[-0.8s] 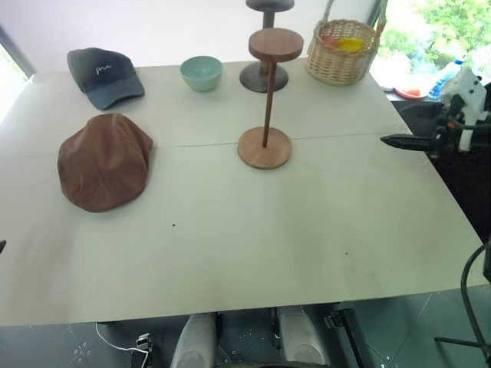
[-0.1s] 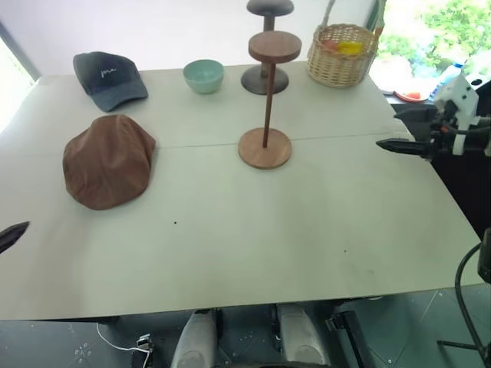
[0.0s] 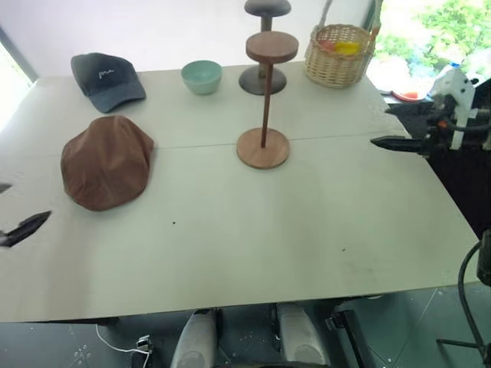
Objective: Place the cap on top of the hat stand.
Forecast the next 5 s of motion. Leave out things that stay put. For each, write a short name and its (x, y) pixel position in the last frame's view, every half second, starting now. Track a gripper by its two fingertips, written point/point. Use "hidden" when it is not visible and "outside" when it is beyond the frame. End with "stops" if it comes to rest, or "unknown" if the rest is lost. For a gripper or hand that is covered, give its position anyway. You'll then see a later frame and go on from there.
brown flat cap: (107, 162) (107, 162) (115, 156) (123, 151) (125, 85) (226, 22) (287, 30) (282, 58) (283, 64) (281, 64) (278, 63)
left gripper: (12, 185)/(51, 211) (85, 184)/(104, 219) (99, 173)/(112, 197) (112, 162)/(121, 175) (105, 84)/(110, 93) (193, 17)/(198, 23) (255, 23)/(254, 36) (255, 51)/(254, 83) (222, 54)/(235, 105) (192, 60)/(203, 103) (163, 67)/(171, 101)
right gripper: (385, 111)/(370, 140) (328, 148)/(328, 192) (324, 138)/(321, 183) (321, 128)/(315, 174) (361, 90)/(347, 131) (418, 60)/(394, 94) (444, 51)/(415, 82) (433, 57)/(406, 89) (401, 80)/(376, 116) (349, 61)/(331, 93) (296, 41)/(285, 70)

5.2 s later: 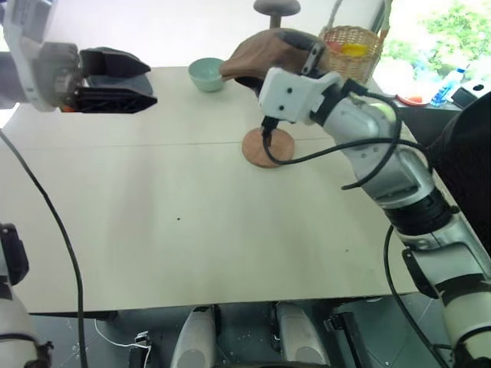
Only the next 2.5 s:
brown flat cap: (277, 63) (269, 55) (276, 52) (275, 62) (273, 69) (272, 72)
left gripper: (151, 69)/(158, 100) (151, 62)/(159, 95) (144, 49)/(155, 79) (139, 48)/(151, 77) (133, 51)/(146, 81) (126, 52)/(140, 82)
right gripper: (275, 34)/(267, 61) (267, 32)/(266, 47) (281, 43)/(285, 59) (312, 65)/(311, 95) (360, 80)/(348, 121) (399, 99)/(387, 138)

